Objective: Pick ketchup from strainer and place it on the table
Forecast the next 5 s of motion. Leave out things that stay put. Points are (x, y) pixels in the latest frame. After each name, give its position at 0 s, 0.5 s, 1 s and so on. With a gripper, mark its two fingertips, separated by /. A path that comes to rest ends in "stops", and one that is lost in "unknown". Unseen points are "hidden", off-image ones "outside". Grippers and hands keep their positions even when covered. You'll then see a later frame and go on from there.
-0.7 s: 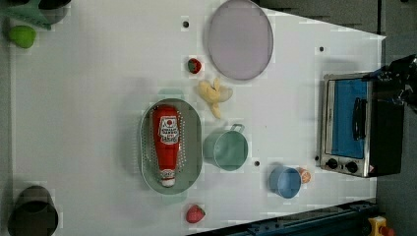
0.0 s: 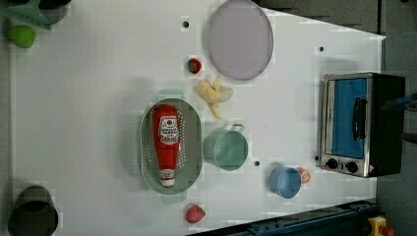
red ketchup bottle: (167, 142) (167, 142) (167, 142) (167, 142) (167, 142) (167, 142) (165, 140) (170, 141) (190, 142) (237, 112) (290, 84)
black robot gripper: (382, 106)/(401, 136) (306, 126)/(318, 146) (230, 146)/(235, 155) (196, 150)/(203, 155) (175, 149)/(188, 151) (154, 147)/(173, 148) (152, 142)/(168, 142) (157, 140)/(173, 140) (175, 139)/(191, 139) (224, 107)/(241, 107) (278, 81)/(295, 81)

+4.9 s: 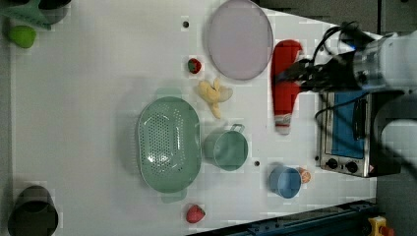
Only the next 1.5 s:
red ketchup bottle: (286, 82) (301, 90) (313, 99) (282, 108)
black robot gripper: (274, 79)/(291, 79) (291, 87)/(307, 88) (305, 95)/(319, 96) (274, 104)/(289, 105)

